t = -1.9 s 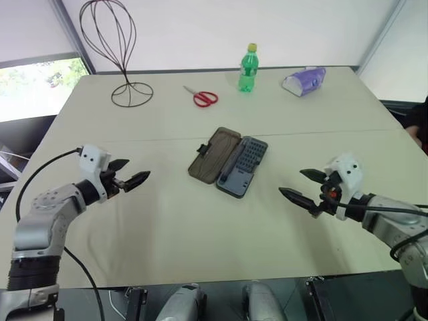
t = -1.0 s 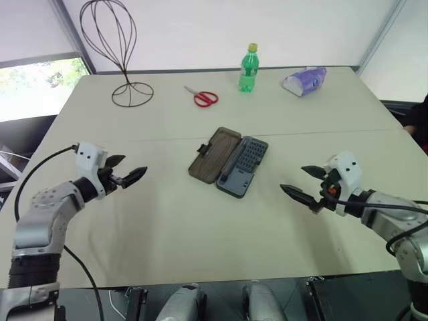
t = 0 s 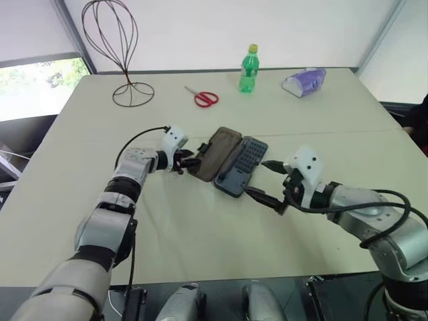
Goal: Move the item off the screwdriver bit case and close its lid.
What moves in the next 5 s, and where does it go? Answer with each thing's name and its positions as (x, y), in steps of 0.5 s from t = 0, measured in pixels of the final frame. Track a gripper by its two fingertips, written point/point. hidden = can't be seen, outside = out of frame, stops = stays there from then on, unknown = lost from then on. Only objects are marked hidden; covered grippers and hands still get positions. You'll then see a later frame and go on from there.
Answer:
screwdriver bit case with brown lid: (228, 162) (228, 174) (225, 195) (225, 199) (219, 200) (220, 199) (220, 199) (220, 201) (218, 204) (219, 202) (219, 199)
left gripper: (195, 153)/(201, 161) (199, 156)/(200, 159) (207, 163)/(208, 165) (208, 162)/(207, 174) (192, 131)/(198, 153) (196, 192)/(198, 200) (201, 214)/(201, 216) (202, 214)/(202, 216) (199, 216)/(199, 218) (190, 198)/(190, 200) (177, 172)/(177, 175)
right gripper: (260, 162)/(243, 188) (267, 165)/(248, 189) (286, 183)/(271, 212) (284, 186)/(271, 216) (285, 178)/(270, 206) (271, 152)/(256, 174) (254, 149)/(242, 170) (240, 160)/(234, 179) (229, 171)/(231, 184) (230, 171)/(235, 180) (232, 167)/(237, 174)

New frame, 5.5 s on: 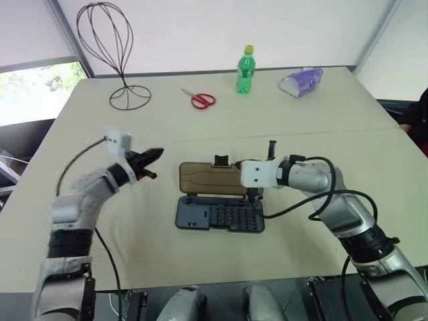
left gripper: (164, 148)/(164, 150) (176, 167)/(176, 169) (178, 177)/(178, 179) (190, 208)/(190, 210) (195, 212)/(195, 214) (195, 214)/(195, 216) (195, 214)/(195, 216) (195, 213)/(195, 215) (195, 213)/(195, 215) (196, 213)/(196, 215) (186, 185)/(186, 187)
right gripper: (235, 163)/(238, 168) (242, 152)/(240, 166) (254, 137)/(245, 165) (242, 151)/(236, 171) (223, 167)/(223, 179) (222, 171)/(219, 184) (235, 166)/(232, 183) (235, 164)/(230, 179) (231, 165)/(226, 172) (231, 161)/(231, 167) (233, 158)/(236, 163)

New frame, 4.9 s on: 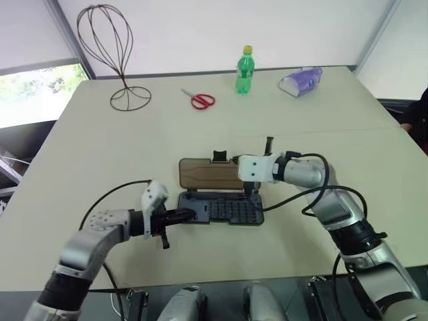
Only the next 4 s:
screwdriver bit case with brown lid: (220, 191) (221, 189) (221, 188) (220, 194) (223, 204) (226, 208) (223, 209) (220, 211) (217, 212)
left gripper: (196, 213)/(196, 215) (179, 161)/(179, 163) (191, 162)/(191, 165) (195, 169)/(195, 171) (204, 158)/(204, 160) (215, 170)/(214, 172) (218, 184)/(217, 187) (219, 191)/(218, 193) (218, 194)/(217, 196)
right gripper: (231, 159)/(235, 163) (234, 156)/(238, 160) (235, 142)/(233, 166) (259, 115)/(249, 150) (261, 159)/(250, 193) (243, 220)/(239, 232) (233, 228)/(231, 232) (226, 226)/(224, 230) (223, 227)/(221, 231)

